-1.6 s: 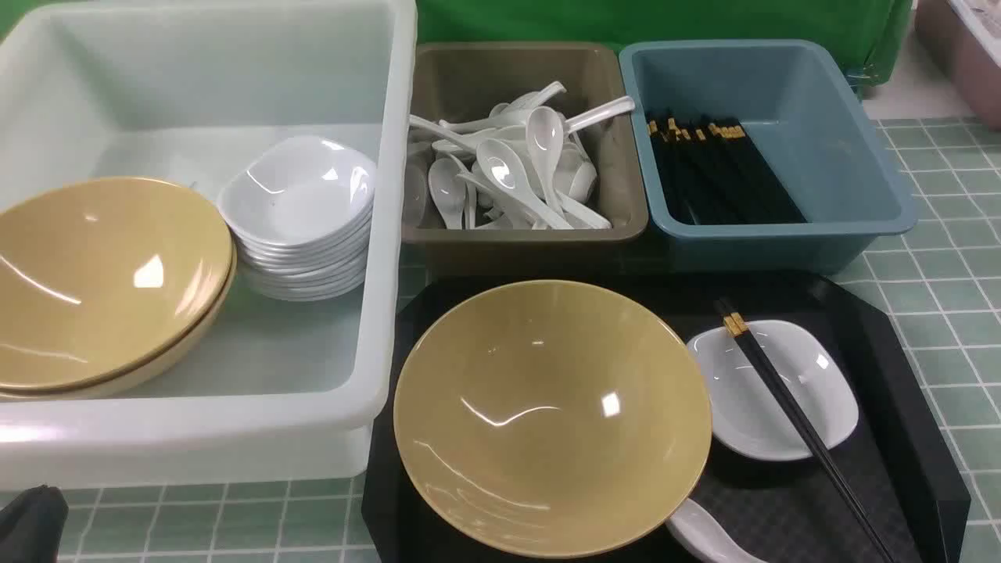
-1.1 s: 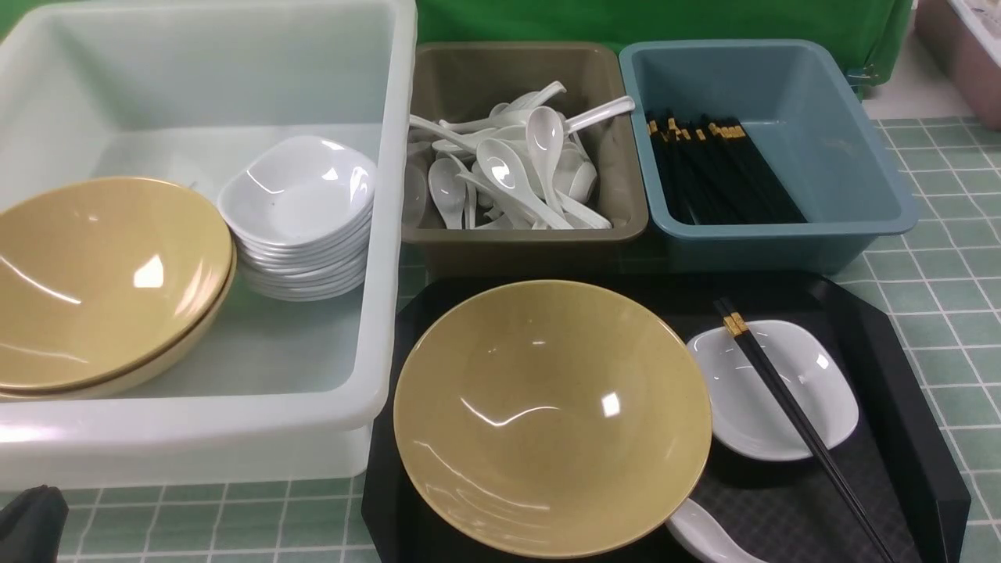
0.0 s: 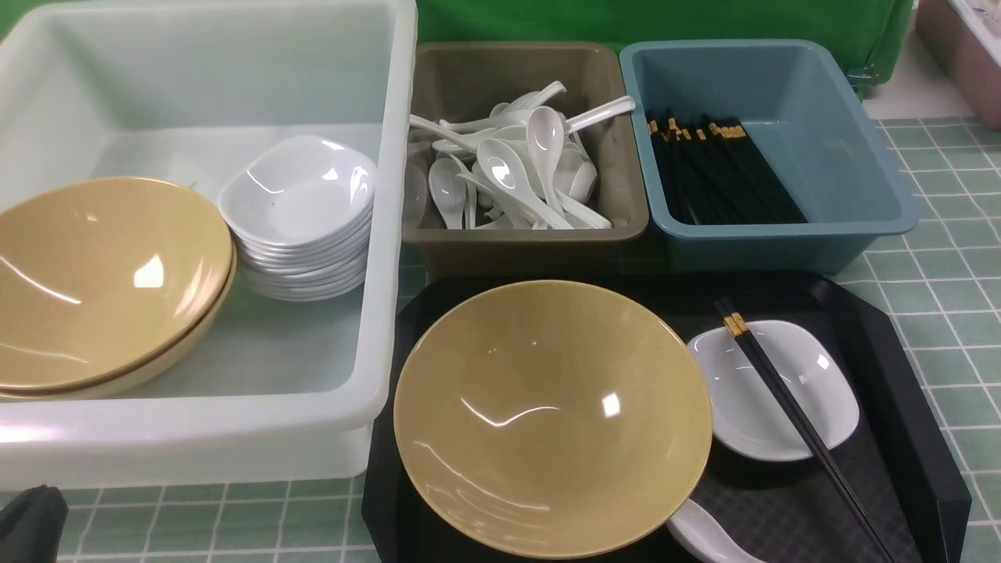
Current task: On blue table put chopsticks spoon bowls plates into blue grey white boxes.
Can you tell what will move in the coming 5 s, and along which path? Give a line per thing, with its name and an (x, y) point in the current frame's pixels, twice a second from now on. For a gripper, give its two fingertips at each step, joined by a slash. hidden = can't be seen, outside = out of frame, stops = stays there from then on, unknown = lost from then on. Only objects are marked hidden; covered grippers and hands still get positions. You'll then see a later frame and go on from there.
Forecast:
black chopsticks with gold bands: (807, 432) (807, 432) (807, 432) (807, 432) (807, 432) (807, 432) (807, 432) (817, 415) (792, 231) (752, 113) (725, 127)
robot's left gripper: (43, 510)/(43, 510) (51, 472)/(51, 472) (65, 454)/(65, 453) outside (100, 348)/(100, 348) (448, 363)/(448, 363) (443, 378)/(443, 378) (442, 377)/(442, 377) (523, 257)/(523, 257) (549, 136)/(549, 136) (537, 176)/(537, 176)
robot's right gripper: outside outside outside outside (910, 343)/(914, 340) (798, 393)/(830, 370) (753, 412)/(798, 386) (765, 401)/(782, 393) (755, 203)/(775, 194) (731, 8)/(751, 5) (707, 120)/(727, 119)

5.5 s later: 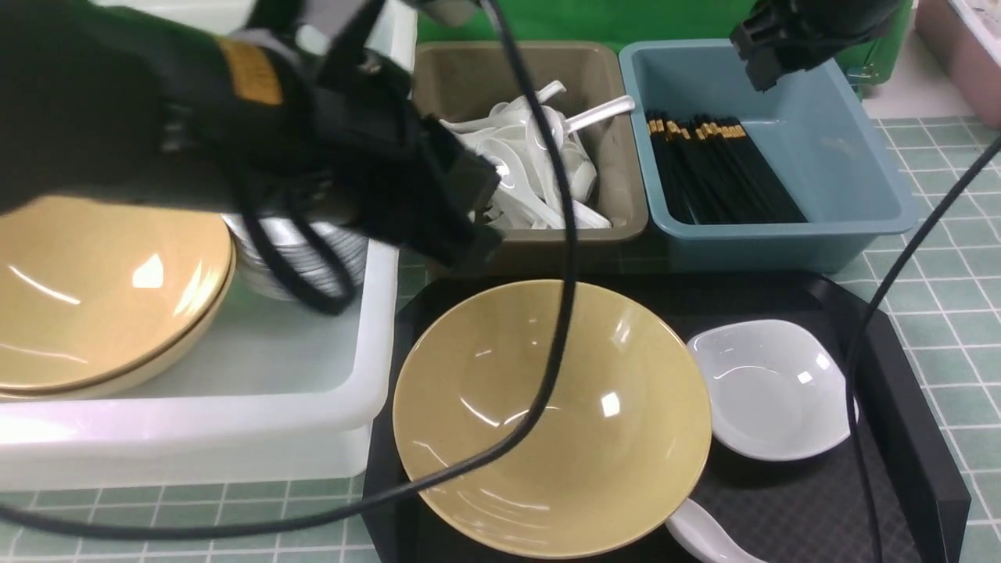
large yellow bowl: (552, 418) (552, 418) (552, 418) (552, 418) (552, 418) (562, 416) (591, 352) (399, 257) (81, 167) (67, 234) (81, 271)
robot's left gripper: (483, 180)/(484, 180) (385, 305)/(385, 305) (425, 340)/(425, 340) (501, 266)/(522, 280) (472, 287)/(512, 315) (485, 322)/(511, 340) (520, 297)/(521, 297) (291, 110)/(292, 110) outside outside outside
robot's right gripper: (752, 80)/(799, 61) (758, 217)/(801, 185) (892, 414)/(938, 375) (937, 451)/(985, 409) (944, 431)/(994, 388) (940, 422)/(986, 381) (932, 344)/(937, 339) (739, 183)/(742, 178) (382, 284)/(384, 277) (363, 273)/(365, 264) (378, 271)/(380, 262)

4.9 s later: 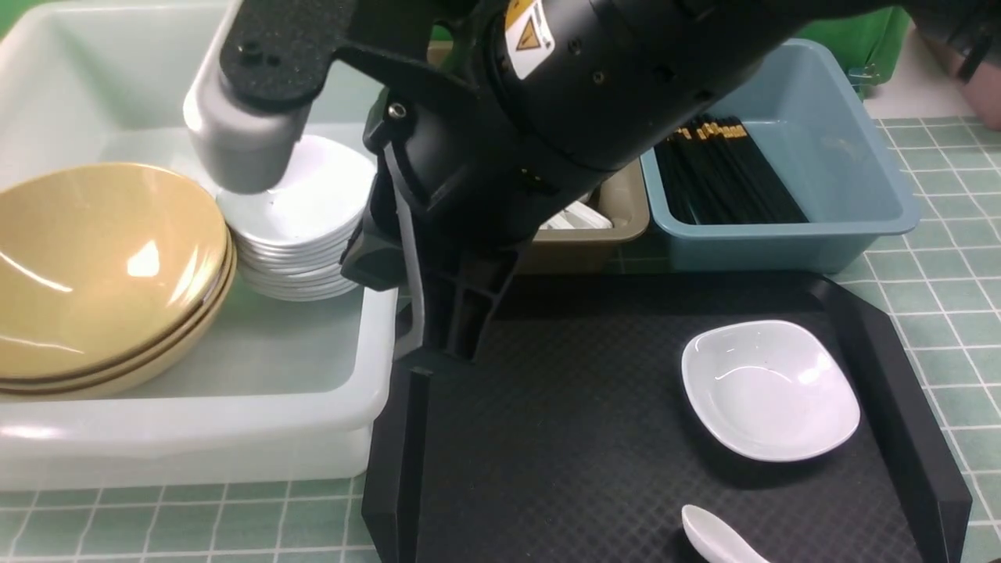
small white dish: (771, 391) (771, 391) (771, 391) (771, 391) (760, 392) (667, 352) (474, 251) (281, 150) (287, 172) (292, 184) (294, 186)
robot's left gripper: outside (21, 167)/(102, 144) (529, 302)/(593, 327) (677, 346)/(740, 364) (707, 364)/(724, 369) (650, 219)/(650, 220) (211, 72)/(212, 72) (214, 127)/(215, 127) (231, 167)/(243, 165) (170, 109)/(229, 107) (225, 34)/(225, 35)
robot's right gripper: (364, 272)/(366, 263) (556, 220)/(559, 213) (896, 319)/(901, 312) outside (998, 450)/outside (942, 332)/(948, 325) (595, 289)/(599, 280) (501, 227)/(506, 219) (499, 220)/(503, 210) (590, 265)/(594, 254) (763, 450)/(766, 436)

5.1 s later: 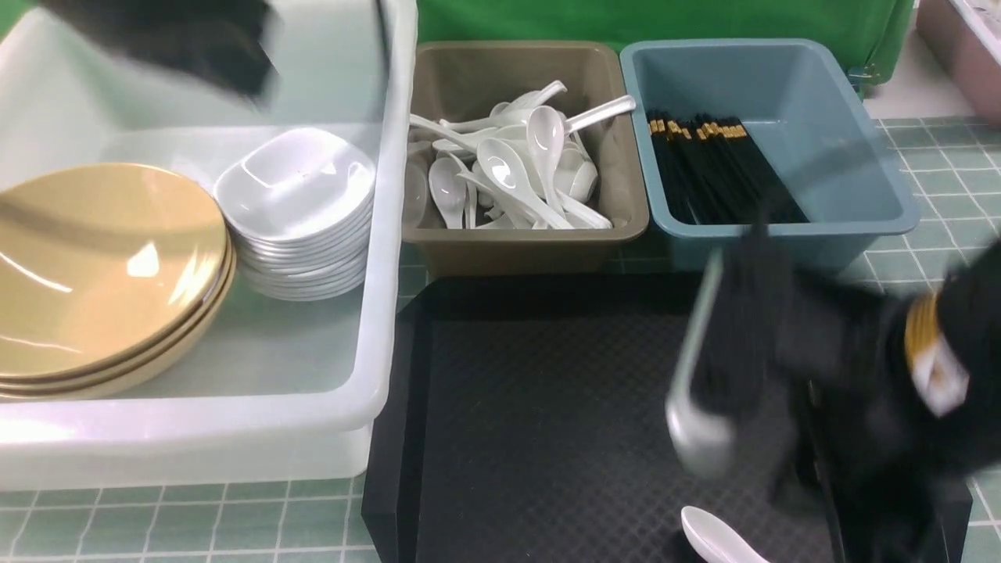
white soup spoon: (732, 547) (732, 547) (732, 547) (717, 485) (679, 329) (588, 199) (539, 184) (529, 189) stops
robot's left gripper: (260, 90)/(260, 90) (374, 338)/(374, 338) (379, 327)/(380, 327) (382, 318)/(382, 318) (289, 274)/(289, 275) (261, 246)/(261, 246) (262, 245)/(262, 245) (160, 304)/(161, 304) (55, 408)/(56, 408) (51, 422)/(52, 422) (51, 422)/(52, 422)
robot's right gripper: (787, 497)/(789, 483) (795, 543)/(803, 529) outside/(761, 536) outside/(727, 542) (628, 397)/(635, 386) (451, 119)/(460, 111) (482, 129)/(524, 104) (551, 34)/(560, 26) outside (837, 101)/(842, 95) (888, 231)/(894, 224)

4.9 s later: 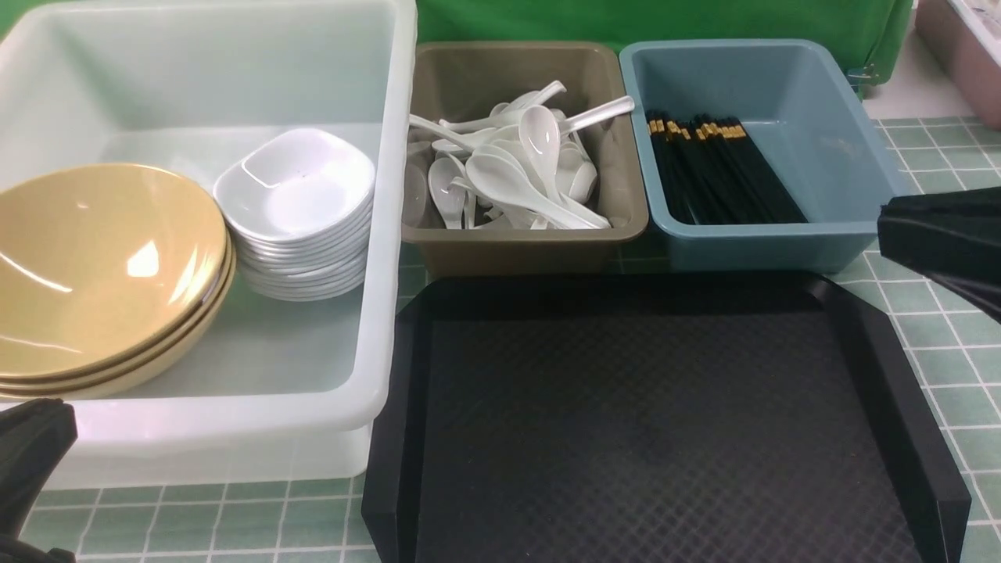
robot's left gripper: (51, 422)/(52, 422) (51, 422)/(52, 422) (52, 424)/(52, 424) (52, 424)/(52, 424) (54, 430)/(54, 430) (54, 431)/(54, 431) (60, 437)/(60, 437) (20, 456)/(20, 456) (53, 508)/(53, 508) stops
robot's right gripper: (888, 229)/(894, 223) (899, 198)/(905, 192) (919, 195)/(924, 191) outside outside stops

